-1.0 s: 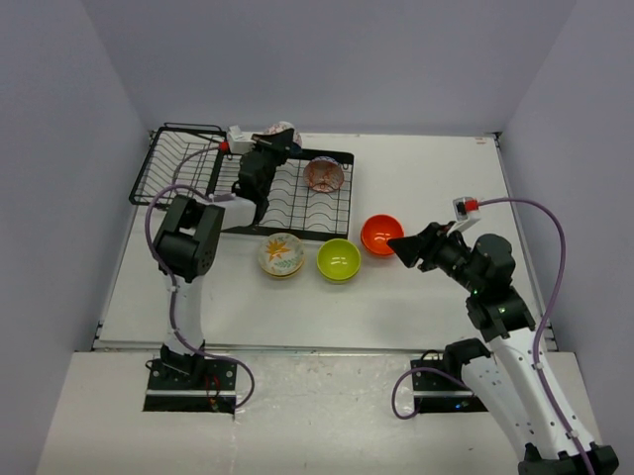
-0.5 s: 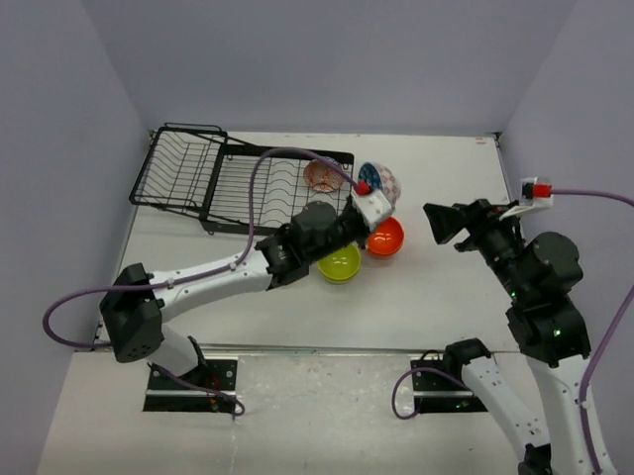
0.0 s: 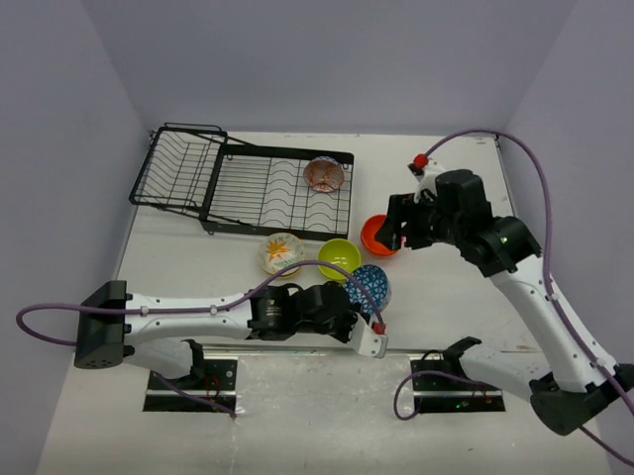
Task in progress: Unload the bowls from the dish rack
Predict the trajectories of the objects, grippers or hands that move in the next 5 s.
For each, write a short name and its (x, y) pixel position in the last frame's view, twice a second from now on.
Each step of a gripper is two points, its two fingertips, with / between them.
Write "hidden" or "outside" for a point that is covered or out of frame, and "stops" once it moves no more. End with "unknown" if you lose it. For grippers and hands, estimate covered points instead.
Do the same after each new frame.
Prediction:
blue patterned bowl: (367, 289) (372, 275) (383, 252) (391, 271) (382, 280) stops
robot's left gripper: (361, 314)/(361, 314) (356, 311)/(356, 311) (349, 249)/(354, 288) (256, 175)/(296, 183) (268, 175)/(304, 176) (274, 169)/(309, 172) (304, 147)/(325, 174) (316, 158)/(324, 185) (323, 160)/(323, 163) (321, 161)/(322, 163) (316, 150)/(317, 152)
robot's right gripper: (378, 236)/(401, 231) (379, 276)/(385, 275) (408, 247)/(409, 247) (414, 281)/(415, 282) (399, 284)/(401, 284) (399, 269)/(416, 276) (410, 252)/(435, 258) (408, 253)/(435, 254) (407, 252)/(434, 250) stops

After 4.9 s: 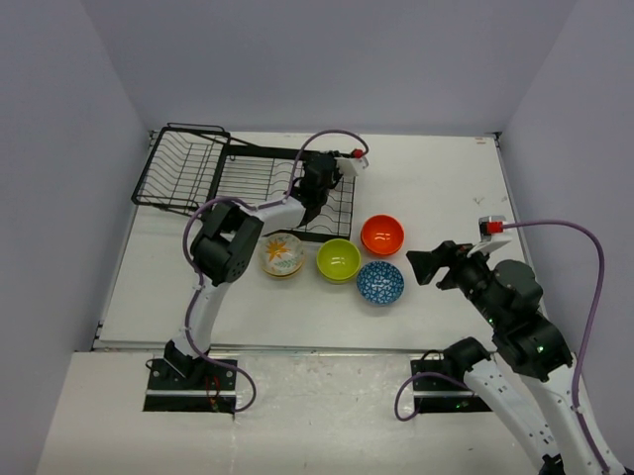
red patterned bowl: hidden hidden (331, 153) (346, 191) (361, 225) (375, 257) (380, 273) (379, 277) stops
robot's left gripper: (317, 153)/(318, 155) (314, 147)/(315, 148) (313, 153)/(315, 153) (336, 207)/(337, 207) (327, 210)/(344, 208) (276, 197)/(309, 198) (216, 231)/(252, 240) (188, 241)/(224, 245) (182, 243)/(220, 244) (186, 242)/(224, 244) (195, 242)/(233, 243)
robot's right gripper: (409, 251)/(436, 249) (407, 247)/(435, 245) (380, 217)/(409, 215) (365, 207)/(376, 206) (376, 206)/(378, 206) (397, 237)/(399, 237) (401, 277)/(402, 277) (395, 278)/(397, 278) (390, 279)/(400, 280) (397, 277)/(400, 277) (403, 277)/(405, 277)

